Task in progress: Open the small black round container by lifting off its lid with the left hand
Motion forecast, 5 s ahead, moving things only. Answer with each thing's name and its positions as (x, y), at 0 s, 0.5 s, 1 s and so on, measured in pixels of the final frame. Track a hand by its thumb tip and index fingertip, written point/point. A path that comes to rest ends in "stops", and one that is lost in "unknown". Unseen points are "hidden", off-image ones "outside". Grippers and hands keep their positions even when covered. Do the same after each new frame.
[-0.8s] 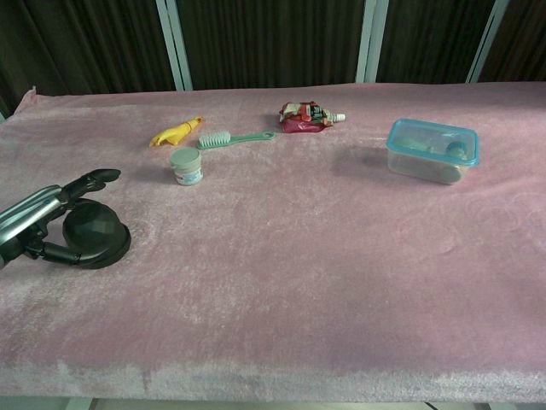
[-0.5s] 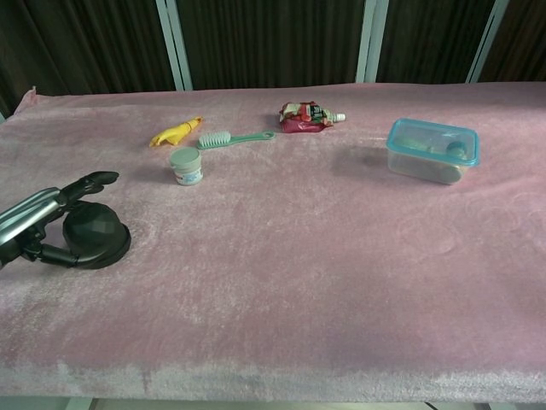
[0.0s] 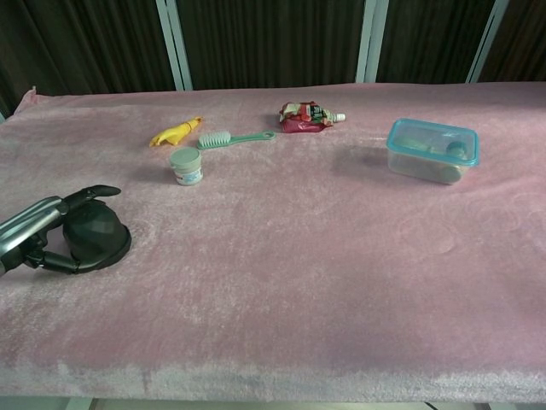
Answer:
black dome-shaped lid: (95, 232) (100, 234) (75, 197) (54, 190) (70, 188) (52, 182) (70, 183) (89, 206) (97, 223) (91, 228) (91, 229)
black round container base: (101, 245) (105, 248) (83, 209) (57, 197) (82, 204) (56, 189) (83, 198) (97, 221) (102, 238) (103, 242) (103, 243)
black and silver robot hand: (110, 259)/(121, 191) (112, 259)/(129, 204) (92, 225)/(110, 167) (73, 218)/(92, 167) (85, 212)/(106, 165) (72, 208)/(91, 159) (85, 207)/(109, 158) (102, 232)/(123, 181) (108, 253)/(129, 197) (102, 254)/(124, 192) (99, 251)/(124, 184)

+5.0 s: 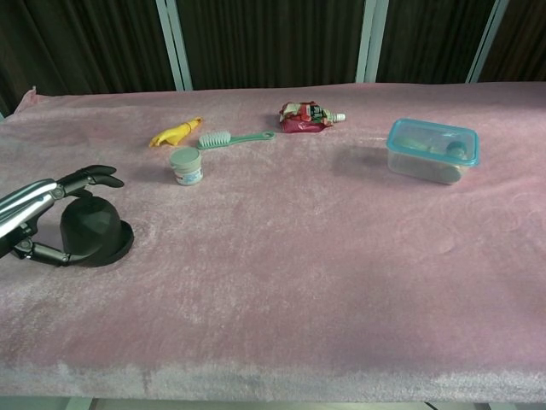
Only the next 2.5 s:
black dome-shaped lid: (91, 229) (87, 223) (39, 221) (7, 230) (3, 245) (3, 245)
black and silver robot hand: (99, 251)/(124, 184) (96, 240)/(113, 196) (36, 238)/(66, 188) (0, 227)/(30, 174) (0, 212)/(16, 160) outside

